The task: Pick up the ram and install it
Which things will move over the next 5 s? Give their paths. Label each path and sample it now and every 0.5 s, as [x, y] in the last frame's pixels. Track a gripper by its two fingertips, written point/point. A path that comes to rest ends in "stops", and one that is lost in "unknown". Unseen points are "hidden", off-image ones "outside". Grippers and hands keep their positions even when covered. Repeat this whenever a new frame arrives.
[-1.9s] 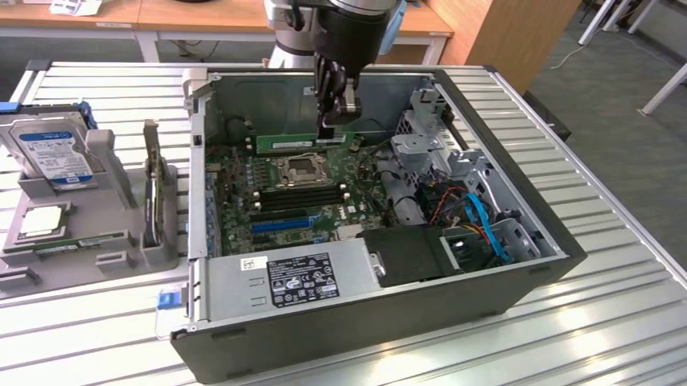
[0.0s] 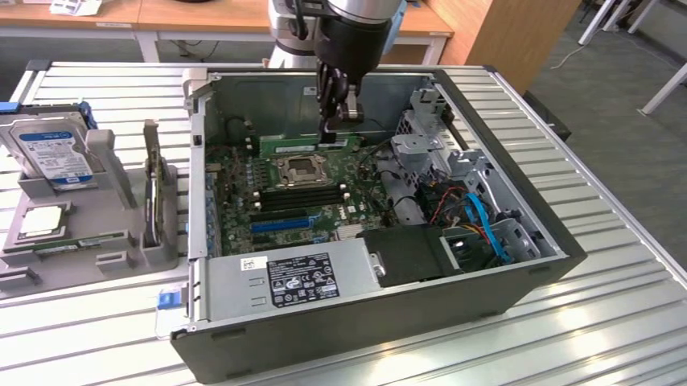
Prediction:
green RAM stick: [309, 147] [310, 147] [311, 147] [311, 147] [311, 149] [311, 152] [310, 156] [310, 160] [310, 162] [309, 165] [309, 168]
black robot gripper: [328, 143]/[328, 139] [330, 143]/[330, 139] [331, 143]/[331, 139] [331, 143]/[331, 139] [330, 145]/[330, 142] [330, 148]/[330, 144] [329, 152]/[329, 148] [328, 155]/[328, 152] [328, 159]/[328, 156] [327, 162]/[327, 159] [327, 165]/[327, 162]

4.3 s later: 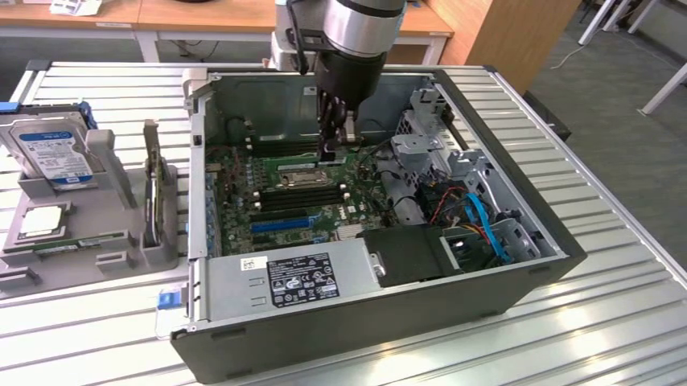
green RAM stick: [309, 164] [309, 167] [308, 170] [307, 173] [307, 176] [306, 179] [305, 181] stops
black robot gripper: [327, 161]/[327, 158] [327, 164]/[327, 161] [327, 167]/[327, 164] [326, 170]/[326, 167] [325, 173]/[325, 170] [324, 175]/[324, 172] [324, 177]/[324, 174] stops

